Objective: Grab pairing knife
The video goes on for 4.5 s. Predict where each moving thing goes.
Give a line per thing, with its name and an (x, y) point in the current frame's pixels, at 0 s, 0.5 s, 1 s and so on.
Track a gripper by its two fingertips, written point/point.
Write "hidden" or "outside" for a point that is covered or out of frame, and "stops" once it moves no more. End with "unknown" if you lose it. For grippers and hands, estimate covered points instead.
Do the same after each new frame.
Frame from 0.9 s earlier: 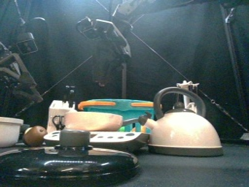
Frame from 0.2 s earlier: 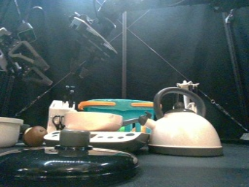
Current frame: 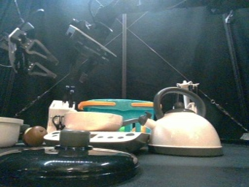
black-handled paring knife: (71, 107) (71, 107) (71, 107) (70, 107) (70, 107) (70, 103) (70, 96) (71, 89) (72, 83) (78, 79)
left gripper: (58, 63)/(56, 77) (57, 81)/(47, 92) (56, 88)/(47, 98) (56, 88)/(46, 99) (55, 89)/(46, 100) (55, 90)/(46, 100) (55, 90)/(46, 101) stops
right gripper: (71, 77)/(82, 82) (63, 91)/(73, 93) (63, 96)/(74, 98) (66, 97)/(73, 98) (68, 97)/(73, 98) (70, 93)/(73, 94) (71, 86)/(75, 86) (72, 77)/(76, 78) (73, 71)/(77, 72) (79, 66)/(83, 67)

